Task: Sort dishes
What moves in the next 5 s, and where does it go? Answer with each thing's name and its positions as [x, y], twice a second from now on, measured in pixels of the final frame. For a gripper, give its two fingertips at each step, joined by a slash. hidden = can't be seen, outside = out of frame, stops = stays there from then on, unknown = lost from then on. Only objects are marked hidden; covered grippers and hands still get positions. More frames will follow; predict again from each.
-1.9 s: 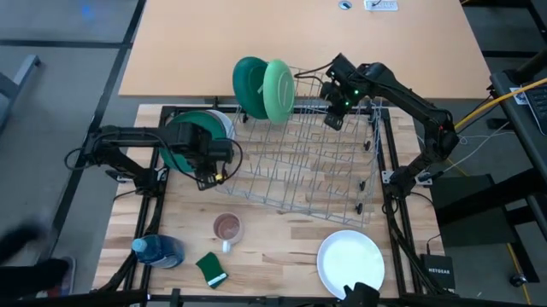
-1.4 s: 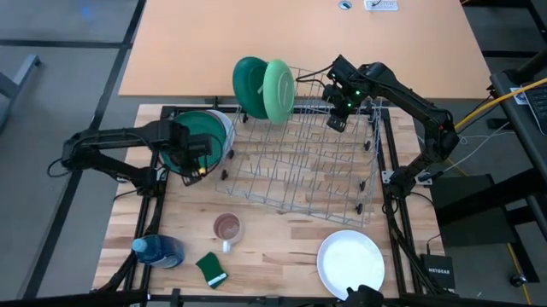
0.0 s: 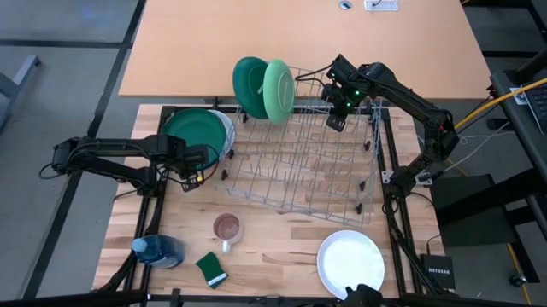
dark green plate with white stripe: [192, 138] [184, 135] [187, 129] [214, 121] [257, 122] [296, 106] [297, 91] [297, 88] [303, 87] stops
robot's left gripper: [190, 168]/[191, 171] [193, 166]/[193, 166] [193, 150]/[193, 150] [207, 138]/[207, 138] [251, 142]/[251, 142] [288, 120]/[288, 120] [291, 99]/[291, 99] [290, 96]/[290, 96] [300, 98]/[300, 98] [298, 90]/[298, 90] [297, 93]/[297, 93]
robot's right gripper: [330, 119]/[331, 117] [330, 119]/[331, 117] [335, 115]/[336, 112] [337, 113]/[338, 110] [350, 98]/[351, 95] [351, 95]/[353, 93] [351, 93]/[352, 91] [349, 91]/[351, 89] stops

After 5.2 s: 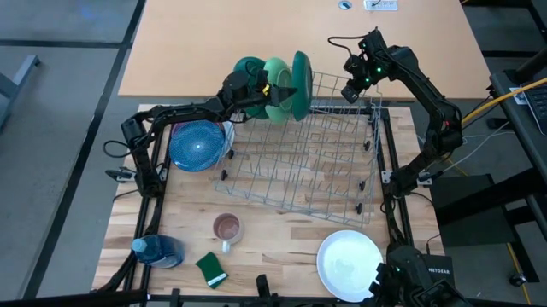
dark green plate with white stripe: [301, 86] [301, 87] [302, 89] [298, 98] [296, 93] stops
robot's left gripper: [297, 90]/[297, 90] [296, 90]/[297, 90] [296, 93]/[297, 94] [292, 87]/[295, 88] [287, 77]/[290, 77] [296, 77]/[298, 79] [317, 138]/[316, 144] [313, 187]/[310, 193] [305, 221]/[300, 228] [301, 241]/[296, 247] [292, 257]/[287, 263]
robot's right gripper: [345, 90]/[347, 88] [345, 90]/[347, 88] [344, 91]/[345, 89] [344, 91]/[345, 89] [343, 91]/[345, 89] [341, 92]/[343, 91] [344, 106]/[345, 105] [339, 132]/[340, 130] [353, 170]/[355, 167] [356, 225]/[358, 223] [355, 269]/[357, 266]

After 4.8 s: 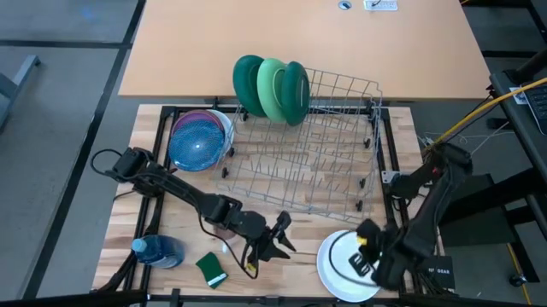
white plate: [350, 266] [346, 268] [337, 271] [314, 270] [302, 265] [301, 264] [300, 263] [301, 263] [301, 263] [303, 262] [305, 258]
robot's left gripper: [295, 251]/[290, 257] [289, 265]/[284, 270] [287, 267]/[281, 272] [281, 264]/[276, 269] [269, 259]/[263, 263] [267, 264]/[261, 268] [268, 263]/[262, 266] [270, 263]/[264, 267] [273, 260]/[267, 262] [279, 257]/[274, 259] [279, 258]/[279, 258]
robot's right gripper: [360, 250]/[362, 248] [337, 282]/[339, 280] [310, 273]/[312, 271] [289, 250]/[291, 248] [284, 239]/[286, 237] [288, 250]/[290, 248] [315, 283]/[316, 279] [331, 300]/[332, 296] [329, 298]/[329, 294] [326, 293]/[326, 289] [326, 294]/[327, 290]

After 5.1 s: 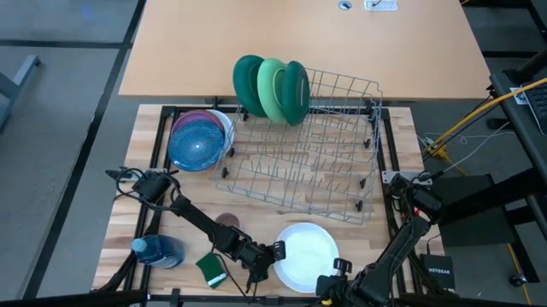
white plate: [306, 258] [312, 258] [319, 267] [321, 275] [315, 264] [322, 182] [322, 118] [323, 97] [324, 87] [319, 83] [320, 90]
robot's left gripper: [280, 259]/[279, 259] [286, 269]/[286, 269] [296, 283]/[296, 283] [300, 291]/[300, 291] [300, 275]/[300, 275] [312, 189]/[312, 189] [316, 118]/[316, 118] [324, 93]/[324, 93] [321, 79]/[321, 79] [317, 75]/[317, 75] [319, 83]/[319, 83]
robot's right gripper: [327, 294]/[327, 290] [334, 288]/[335, 283] [344, 281]/[345, 277] [346, 283]/[346, 278] [344, 274]/[344, 269] [357, 232]/[358, 226] [385, 164]/[387, 158] [391, 115]/[394, 110] [395, 103]/[398, 98] [393, 108]/[395, 103] [393, 108]/[395, 104]

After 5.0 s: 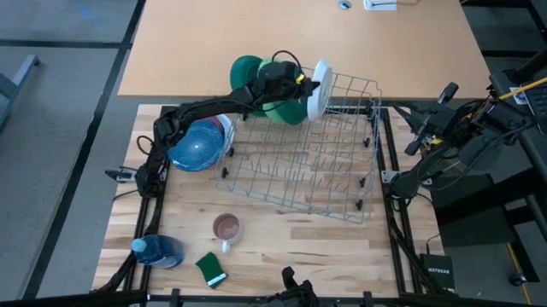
white plate: [320, 90] [317, 99] stops
robot's left gripper: [319, 83]/[319, 83] [319, 92]/[319, 92] [318, 91]/[320, 90] [314, 89]/[318, 90] [308, 83]/[312, 84] [304, 78]/[308, 79] [302, 74]/[307, 75] [302, 68]/[307, 69] [267, 66]/[272, 70] [240, 66]/[246, 70] [213, 63]/[220, 66]
robot's right gripper: [393, 108]/[395, 104] [388, 115]/[391, 111] [388, 115]/[391, 111] [388, 115]/[391, 111] [387, 118]/[389, 114] [387, 118]/[389, 114] [387, 117]/[389, 113] [387, 118]/[389, 114] [384, 122]/[386, 117] [387, 115]/[389, 111] [371, 127]/[374, 124]

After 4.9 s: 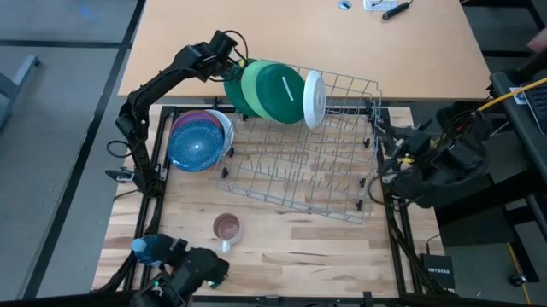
dark green plate: [248, 88] [248, 88] [249, 88] [250, 87] [256, 86] stops
robot's left gripper: [217, 62]/[224, 66] [204, 68]/[211, 71] [209, 79]/[216, 82] [220, 79]/[224, 81] [233, 78]/[235, 79] [237, 77]/[238, 78] [227, 67]/[229, 68] [199, 103]/[200, 104] [202, 133]/[204, 136] [207, 143]/[207, 144] [188, 156]/[188, 157]
robot's right gripper: [374, 127]/[377, 123] [350, 137]/[353, 134] [322, 136]/[324, 132] [323, 122]/[325, 119] [327, 113]/[329, 110] [327, 111]/[330, 108] [321, 116]/[324, 113] [320, 128]/[322, 125] [323, 135]/[324, 132] [324, 142]/[325, 139] [327, 144]/[328, 142]

